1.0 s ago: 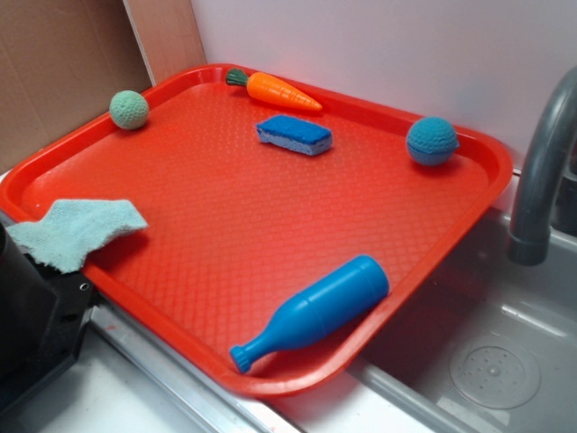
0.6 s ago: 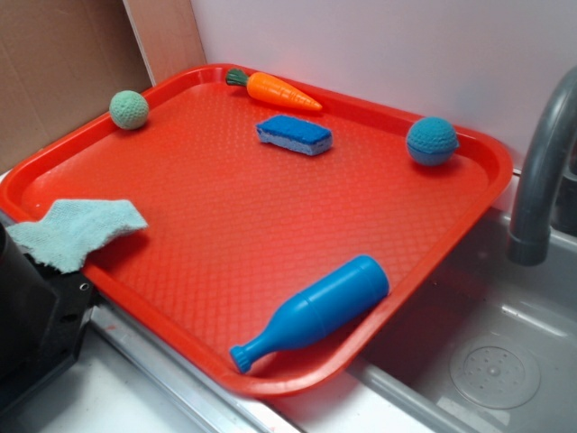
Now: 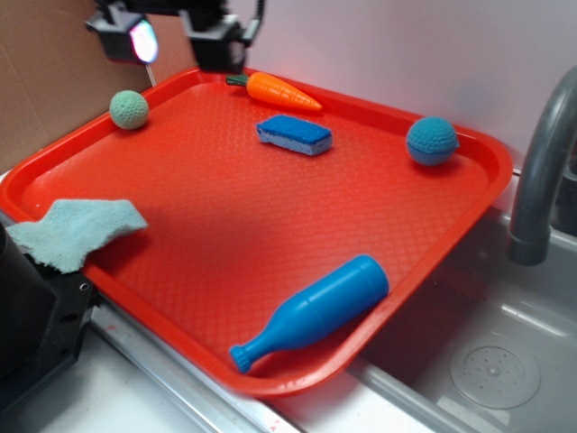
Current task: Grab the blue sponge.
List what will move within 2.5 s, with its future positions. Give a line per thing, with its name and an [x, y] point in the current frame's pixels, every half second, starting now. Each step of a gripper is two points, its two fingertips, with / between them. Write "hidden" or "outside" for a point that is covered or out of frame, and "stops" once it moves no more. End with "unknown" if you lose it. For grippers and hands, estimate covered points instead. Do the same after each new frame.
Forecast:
blue sponge: [294, 134] [294, 134] [294, 134] [295, 135] [298, 140] [269, 129]
robot's right gripper: [146, 64]/[217, 70] [203, 86]/[272, 70] [242, 100]/[307, 85] [243, 100]/[308, 85] [280, 138]/[336, 126] [257, 93]/[302, 86]

